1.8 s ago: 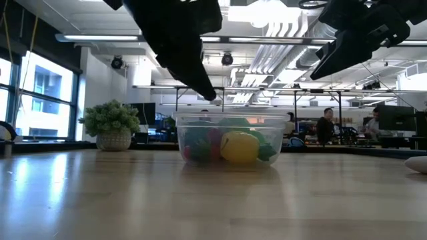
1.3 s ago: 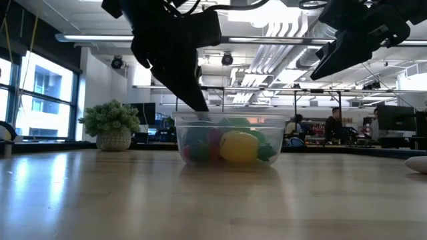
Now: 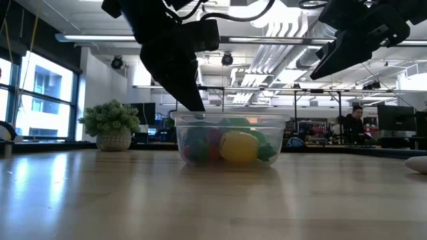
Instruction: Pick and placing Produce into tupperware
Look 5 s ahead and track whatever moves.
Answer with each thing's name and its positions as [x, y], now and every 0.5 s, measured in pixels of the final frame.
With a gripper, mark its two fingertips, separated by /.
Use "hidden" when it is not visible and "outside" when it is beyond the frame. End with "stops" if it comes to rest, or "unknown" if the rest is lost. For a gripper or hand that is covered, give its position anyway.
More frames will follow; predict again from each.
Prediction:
robot's left gripper: [206, 105]/[207, 104] [210, 100]/[212, 97] [219, 24]/[220, 17] outside outside outside outside outside outside [81, 14]/[81, 14] [81, 14]/[80, 14]

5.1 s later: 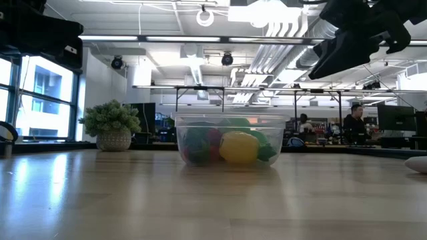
robot's right gripper: [314, 77]/[310, 77] [314, 76]/[310, 77] [312, 75]/[309, 76] [309, 72]/[309, 76] [288, 35]/[287, 40] outside [340, 3]/[338, 8] [343, 13]/[340, 19] [339, 34]/[336, 39] [339, 55]/[335, 59] [339, 56]/[335, 60]

